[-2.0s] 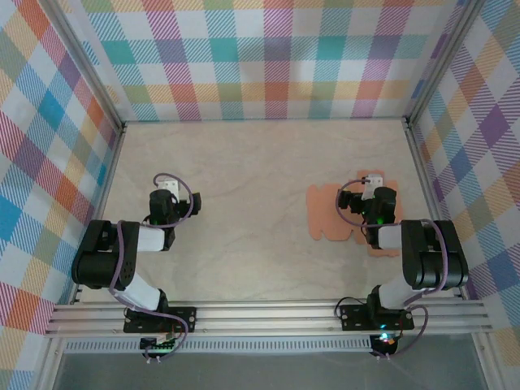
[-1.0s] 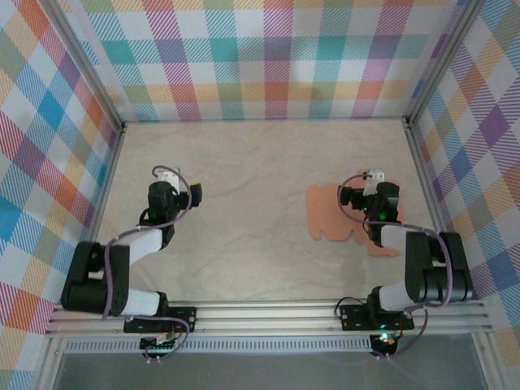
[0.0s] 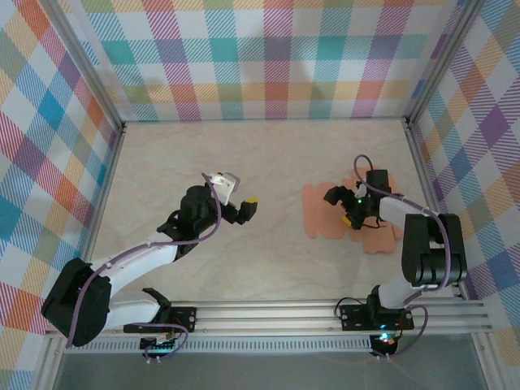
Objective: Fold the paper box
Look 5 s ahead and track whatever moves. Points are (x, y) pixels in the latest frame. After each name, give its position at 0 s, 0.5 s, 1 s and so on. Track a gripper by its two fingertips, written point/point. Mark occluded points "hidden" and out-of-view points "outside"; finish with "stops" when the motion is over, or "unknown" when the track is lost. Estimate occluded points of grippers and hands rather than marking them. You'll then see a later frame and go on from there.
salmon-pink paper box: (353, 210) (306, 201) (286, 199) (284, 199) (284, 199) (278, 206) (278, 206) (279, 206) (279, 207) (277, 207) (275, 208)
robot's left gripper: (230, 183)/(254, 198) (220, 184)/(247, 196) (216, 194)/(242, 199) (251, 195)/(268, 191) (268, 205)/(277, 202) (260, 212)/(268, 209) (259, 212)/(267, 209) (259, 212)/(268, 209) (245, 209)/(263, 203) (213, 193)/(234, 182) (203, 196)/(222, 183)
robot's right gripper: (325, 201)/(341, 218) (280, 197)/(297, 210) (264, 187)/(285, 196) (317, 175)/(335, 188) (308, 178)/(322, 190) (301, 190)/(314, 198) (306, 192)/(318, 200) (312, 194)/(314, 194) (314, 195)/(314, 195) (305, 191)/(305, 191) (300, 181)/(301, 181)

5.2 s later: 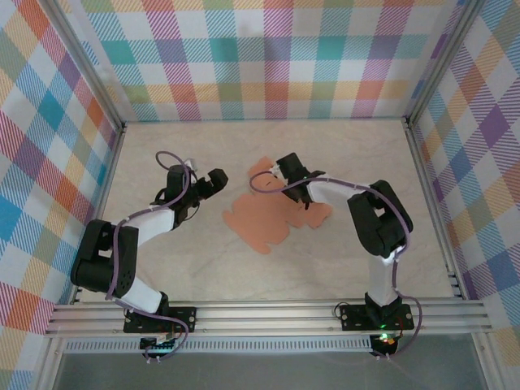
salmon-pink paper box: (274, 208) (272, 217) (270, 230) (271, 231) (273, 228) (275, 224) (271, 219) (266, 212) (265, 207) (268, 211) (271, 220)
robot's left gripper: (204, 188)/(223, 176) (225, 158)/(244, 161) (258, 166)/(264, 173) (266, 182)/(269, 188) (271, 185)/(273, 188) (271, 189)/(272, 190) (277, 188)/(277, 188) (281, 185)/(281, 185) (283, 185)/(285, 186) (233, 174)/(251, 176) (237, 191)/(247, 193)
robot's right gripper: (298, 182)/(298, 182) (295, 185)/(295, 185) (294, 198)/(294, 198) (296, 197)/(296, 197) (297, 194)/(297, 194) (299, 189)/(299, 189) (298, 189)/(299, 189) (293, 188)/(293, 188) (294, 187)/(294, 187) (298, 186)/(298, 186) (298, 191)/(298, 191)

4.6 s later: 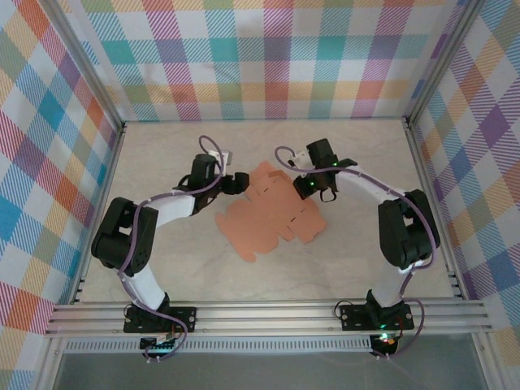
salmon-pink paper box: (269, 212) (271, 223) (273, 219) (274, 216) (277, 218) (284, 221) (286, 220) (281, 212) (279, 213) stops
robot's left gripper: (228, 175)/(246, 177) (238, 193)/(247, 195) (251, 202)/(252, 202) (252, 197)/(254, 197) (254, 196)/(254, 196) (267, 208)/(267, 208) (274, 212)/(274, 212) (271, 198)/(282, 209) (241, 179)/(258, 184) (244, 187)/(260, 190) (245, 187)/(260, 190)
robot's right gripper: (298, 186)/(298, 186) (298, 190)/(298, 190) (300, 186)/(300, 186) (300, 187)/(300, 187) (300, 187)/(300, 187) (305, 188)/(305, 188) (305, 187)/(305, 187) (307, 187)/(307, 187) (308, 186)/(308, 186) (307, 191)/(310, 190) (305, 194)/(314, 190)

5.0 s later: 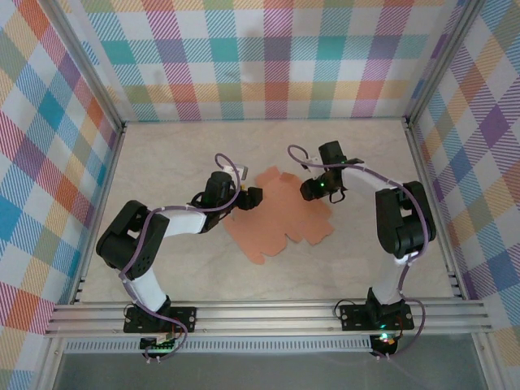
salmon-pink paper box: (277, 215) (277, 215) (277, 215) (278, 213) (277, 209) (275, 206) (275, 206) (274, 206) stops
robot's left gripper: (245, 187)/(260, 190) (245, 188)/(260, 191) (241, 184)/(256, 186) (223, 179)/(239, 176) (219, 172)/(235, 169) (212, 171)/(230, 166) (203, 170)/(222, 165) (209, 168)/(225, 163) (210, 163)/(224, 158) (213, 167)/(226, 162) (219, 168)/(228, 165)
robot's right gripper: (305, 194)/(314, 190) (307, 192)/(316, 189) (311, 196)/(312, 195) (307, 195)/(307, 195) (303, 180)/(303, 180) (290, 178)/(290, 177) (288, 178)/(288, 178) (286, 178)/(286, 178) (277, 177)/(277, 177) (274, 183)/(274, 183) (277, 184)/(277, 184)

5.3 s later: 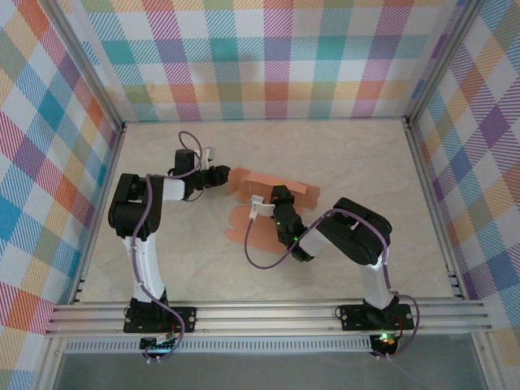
salmon-pink paper box: (271, 209) (273, 209) (272, 219) (271, 228) (273, 236) (275, 236) (277, 232) stops
robot's left gripper: (226, 175)/(233, 173) (233, 179)/(239, 180) (231, 186)/(238, 186) (212, 196)/(221, 194) (208, 197)/(218, 196) (214, 200)/(224, 199) (226, 195)/(235, 196) (233, 201)/(241, 203) (240, 205)/(248, 208) (243, 217)/(249, 220) (248, 217)/(254, 222)
robot's right gripper: (278, 184)/(278, 184) (279, 184)/(279, 184) (280, 187)/(280, 187) (273, 203)/(273, 203) (280, 209)/(280, 209) stops

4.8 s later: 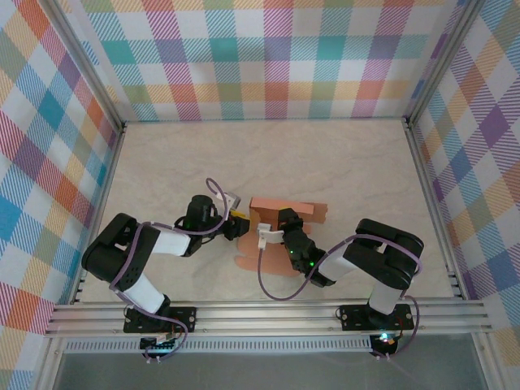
salmon-pink paper box: (279, 233) (279, 232) (280, 231) (281, 230) (282, 230) (282, 230) (281, 229) (281, 228) (282, 226) (285, 222) (288, 218)
robot's left gripper: (245, 217)/(252, 221) (251, 218)/(256, 222) (255, 215)/(261, 218) (256, 213)/(262, 217) (258, 211)/(263, 215) (258, 210)/(263, 213) (261, 207)/(264, 208) (263, 206)/(263, 206) (265, 204)/(265, 204) (267, 206)/(267, 206) (267, 202)/(267, 202)
robot's right gripper: (283, 207)/(283, 207) (283, 208)/(283, 208) (285, 207)/(285, 207) (286, 207)/(286, 207) (287, 208)/(287, 208) (287, 208)/(287, 208) (287, 210)/(287, 210) (285, 210)/(285, 210) (285, 210)/(285, 210) (283, 217)/(286, 207) (280, 219)/(296, 195)

